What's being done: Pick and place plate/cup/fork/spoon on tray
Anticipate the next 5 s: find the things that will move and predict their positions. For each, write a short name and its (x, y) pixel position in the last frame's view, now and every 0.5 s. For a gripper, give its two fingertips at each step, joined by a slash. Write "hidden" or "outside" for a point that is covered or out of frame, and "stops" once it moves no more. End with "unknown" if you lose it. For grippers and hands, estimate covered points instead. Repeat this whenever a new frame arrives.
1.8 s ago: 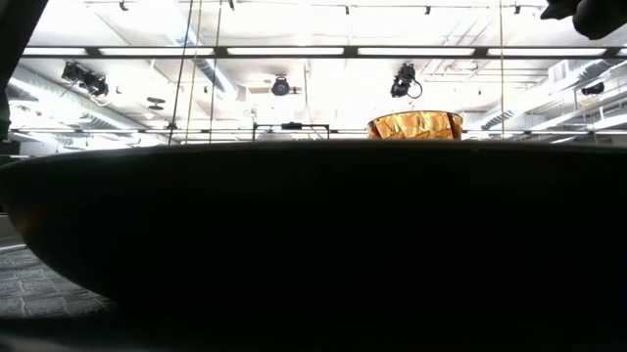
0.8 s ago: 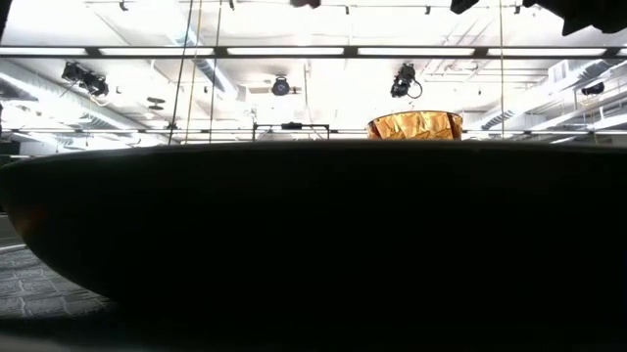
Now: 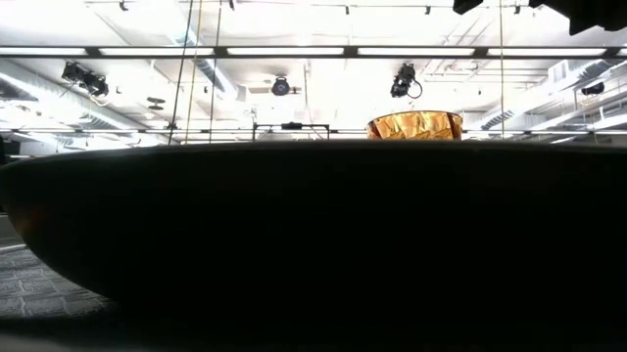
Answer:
spoon with wooden handle: hidden hidden hidden hidden (79, 16) hidden hidden hidden (3, 225) (4, 233) (27, 234)
right gripper: (456, 12)/(530, 6) (454, 11)/(532, 6) (451, 14)/(522, 5) (449, 18)/(512, 4) (447, 21)/(504, 4) stops

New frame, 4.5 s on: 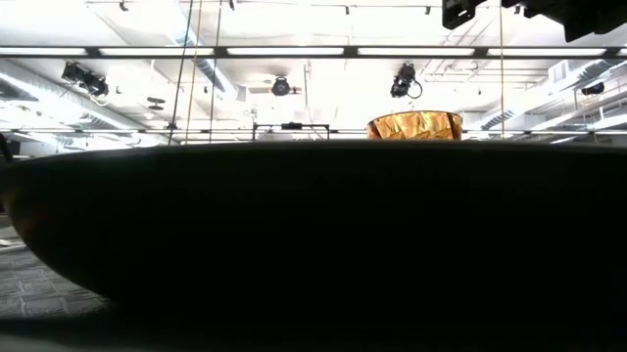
dark green plate: (348, 231) (359, 231) (371, 231) (375, 231) (353, 233) stops
spoon with wooden handle: (4, 233) (27, 234) (50, 235) (60, 237) (24, 242) stops
grey textured tray: (294, 299) (301, 295) (308, 291) (311, 289) (299, 295) stops
left gripper: outside outside outside outside outside (135, 27)/(129, 22) outside (259, 12)/(255, 6) (243, 42)/(241, 35) (207, 95)/(206, 88) (186, 107)/(185, 101)
right gripper: (446, 24)/(502, 6) (446, 23)/(502, 4) (446, 22)/(502, 2) (446, 20)/(502, 1) (449, 20)/(497, 1) (468, 20)/(474, 1) (481, 17)/(502, 0) (492, 32)/(518, 14) (492, 44)/(515, 25) (489, 45)/(511, 27) (489, 45)/(510, 26)

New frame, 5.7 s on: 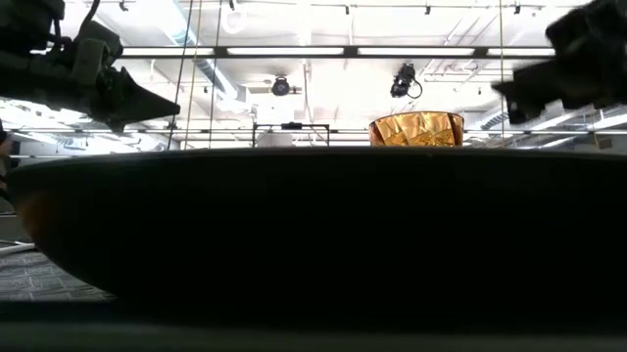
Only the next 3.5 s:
left gripper: (180, 112)/(179, 106) (178, 90)/(177, 84) (156, 55)/(154, 45) stops
right gripper: (492, 86)/(513, 72) (502, 133)/(508, 118) stops

